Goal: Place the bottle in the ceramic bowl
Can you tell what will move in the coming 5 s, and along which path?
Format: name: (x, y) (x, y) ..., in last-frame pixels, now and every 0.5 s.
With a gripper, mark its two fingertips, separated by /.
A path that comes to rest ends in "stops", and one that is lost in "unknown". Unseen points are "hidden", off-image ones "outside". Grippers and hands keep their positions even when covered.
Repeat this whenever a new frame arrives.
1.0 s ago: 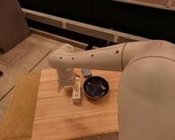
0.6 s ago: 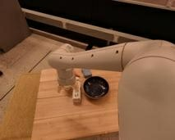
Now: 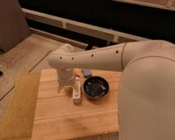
robot's right gripper: (61, 92)/(78, 90) (61, 92)/(78, 90) (61, 92)/(78, 90) (61, 91)/(78, 90) (60, 89)/(77, 87) (60, 89)/(76, 87) (63, 87)/(79, 86) (65, 93)/(80, 91) (67, 96)/(81, 94) (68, 98)/(82, 96) (71, 98)/(80, 97)

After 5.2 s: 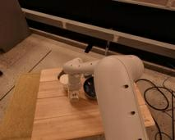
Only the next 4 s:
white rectangular bottle: (75, 89) (75, 84) (80, 82) (84, 80) (88, 82) (92, 84) stops
robot's right gripper: (73, 98)/(78, 97) (75, 90)/(76, 90) (76, 82)/(78, 82) (85, 86)/(87, 86) (91, 88)/(92, 88) (93, 91)/(96, 91) (93, 91)/(96, 91) (93, 91)/(95, 91) (88, 91)/(100, 91)

